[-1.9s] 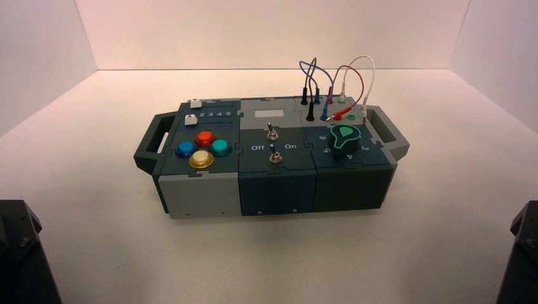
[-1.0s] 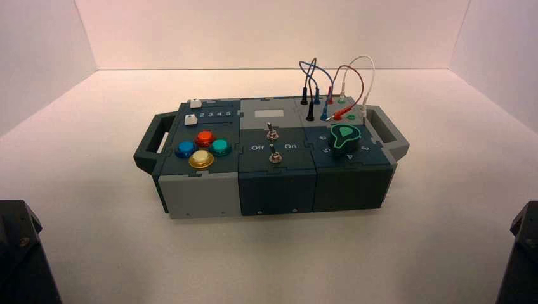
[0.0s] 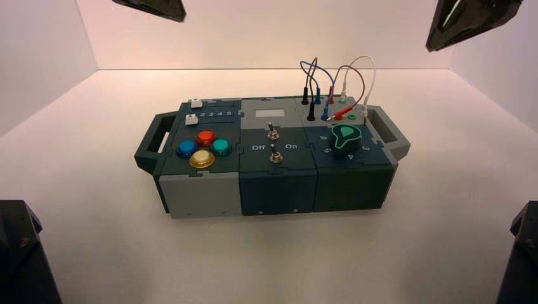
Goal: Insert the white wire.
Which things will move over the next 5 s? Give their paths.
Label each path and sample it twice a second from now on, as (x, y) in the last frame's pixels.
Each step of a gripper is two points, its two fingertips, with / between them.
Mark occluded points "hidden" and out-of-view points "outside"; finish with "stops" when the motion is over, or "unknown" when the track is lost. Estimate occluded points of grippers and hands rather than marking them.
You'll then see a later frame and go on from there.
robot's left gripper: (173, 9)/(173, 9) (202, 28)/(202, 28) (229, 35)/(229, 35) (250, 53)/(250, 53) (250, 59)/(251, 59) (250, 58)/(251, 58) (250, 59)/(251, 59) (250, 59)/(250, 59) (250, 57)/(250, 57) stops
robot's right gripper: (443, 37)/(455, 37) (408, 53)/(452, 48) (383, 85)/(431, 74) (375, 92)/(421, 79) (361, 93)/(405, 79) (356, 102)/(397, 88) (350, 105)/(390, 91) (349, 108)/(389, 93) (348, 106)/(387, 92) (349, 112)/(384, 99) (348, 113)/(379, 101)

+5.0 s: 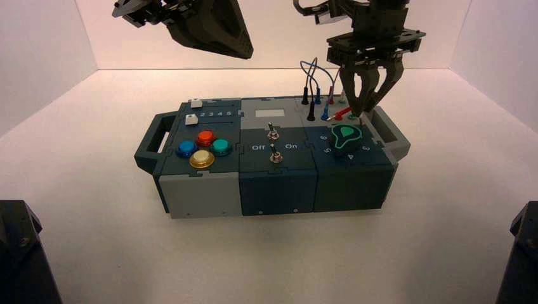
robot's left gripper: (249, 53)/(249, 53) (248, 54)/(249, 54) (248, 51)/(248, 51) (246, 60)/(246, 60) (255, 64)/(256, 64) (255, 68)/(256, 68) (255, 69)/(256, 69) (255, 70)/(256, 70) stops
robot's right gripper: (348, 113)/(379, 101) (354, 112)/(371, 106) (358, 108)/(367, 105) (358, 100)/(366, 97) (354, 97)/(362, 94) (351, 97)/(359, 95) stops

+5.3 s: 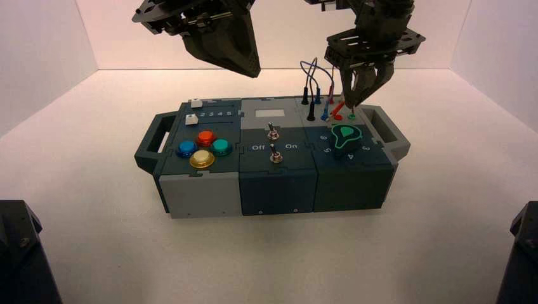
robot's right gripper: (350, 101)/(358, 98) (349, 100)/(358, 98) (349, 105)/(358, 103) (351, 107)/(360, 105) (351, 112)/(359, 109) (347, 114)/(358, 110) (336, 115)/(366, 105) (339, 108)/(367, 99) (351, 106)/(358, 104) (351, 110)/(358, 108) (344, 112)/(366, 104)

